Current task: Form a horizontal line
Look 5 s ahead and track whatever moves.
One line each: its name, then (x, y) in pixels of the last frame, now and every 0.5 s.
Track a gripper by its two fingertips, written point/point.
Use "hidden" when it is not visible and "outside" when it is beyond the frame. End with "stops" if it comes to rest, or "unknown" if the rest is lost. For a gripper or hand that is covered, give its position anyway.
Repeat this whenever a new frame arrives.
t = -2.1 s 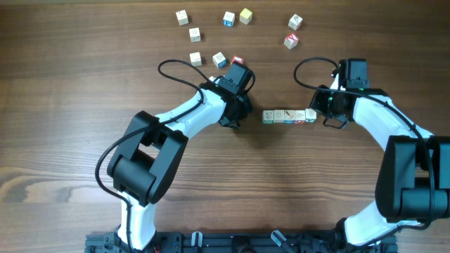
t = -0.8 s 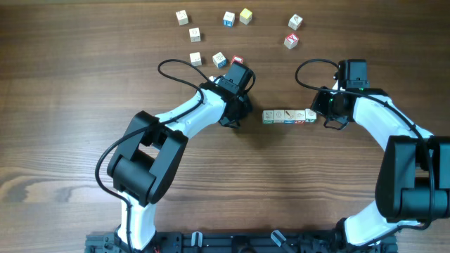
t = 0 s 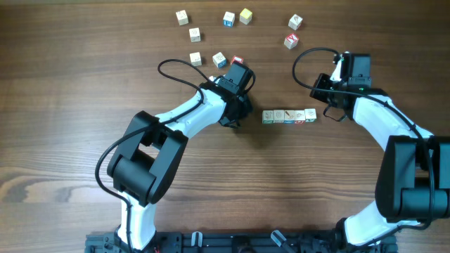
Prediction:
robot's left gripper: (241, 113)/(242, 112) (239, 112)/(241, 111) (239, 112)/(240, 111) (238, 112)/(240, 111) (239, 112)/(240, 111) (238, 112)/(240, 111) (238, 111)/(240, 111) (226, 109)/(226, 109) (208, 107)/(208, 107) stops
robot's right gripper: (316, 87)/(316, 87) (302, 93)/(303, 93) (306, 99)/(306, 99) (306, 103)/(306, 103) (306, 103)/(306, 103) (306, 103)/(306, 103) (305, 91)/(305, 91) (295, 88)/(295, 88) (280, 91)/(281, 91) (275, 96)/(275, 97) (276, 102)/(276, 102)

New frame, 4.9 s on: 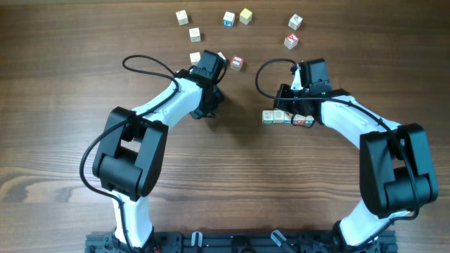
robot's left gripper: (208, 107)/(208, 107) (208, 107)/(208, 107) (208, 107)/(208, 107) (208, 107)/(208, 107) (208, 107)/(208, 107) (215, 108)/(215, 108) (234, 112)/(234, 112) (246, 114)/(246, 114) (251, 116)/(251, 116) (256, 117)/(256, 117) (260, 117)/(260, 117)
robot's right gripper: (276, 101)/(276, 101) (276, 104)/(276, 104) (276, 104)/(277, 104) (277, 105)/(277, 105) (276, 103)/(276, 103) (289, 90)/(289, 90) (315, 100)/(316, 100) (329, 108)/(329, 108) stops

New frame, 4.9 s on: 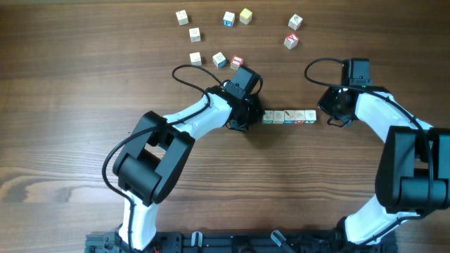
robot's left gripper: (259, 117)/(259, 117) (261, 117)/(262, 117) (263, 116)/(263, 116) (265, 117)/(265, 117) (265, 117)/(265, 117) (247, 108)/(247, 108) (207, 77)/(207, 77) (157, 97)/(196, 88) (158, 100)/(197, 91) stops
robot's right gripper: (329, 108)/(329, 108) (329, 108)/(329, 108) (329, 108)/(329, 108) (329, 108)/(329, 108) (334, 99)/(334, 99) (345, 84)/(345, 84) (373, 87)/(380, 89) (362, 130)/(406, 141) (358, 139)/(401, 151) (359, 140)/(403, 150) (364, 114)/(410, 119)

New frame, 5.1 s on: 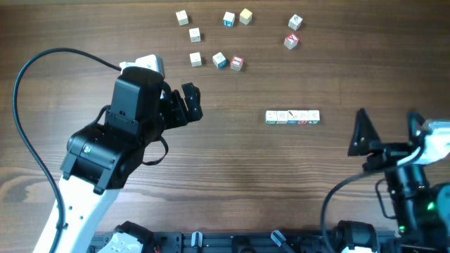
robot's left gripper: (158, 101)/(197, 91) (158, 101)/(197, 91) (158, 101)/(197, 91) (158, 101)/(197, 91) (158, 101)/(197, 91) (158, 101)/(197, 91) (156, 100)/(195, 91) (123, 101)/(161, 85) (94, 140)/(125, 119) (99, 144)/(125, 127) (113, 138)/(147, 131)
robot's right gripper: (358, 110)/(406, 108) (330, 134)/(375, 117) (326, 131)/(368, 118) (317, 134)/(353, 126) stops

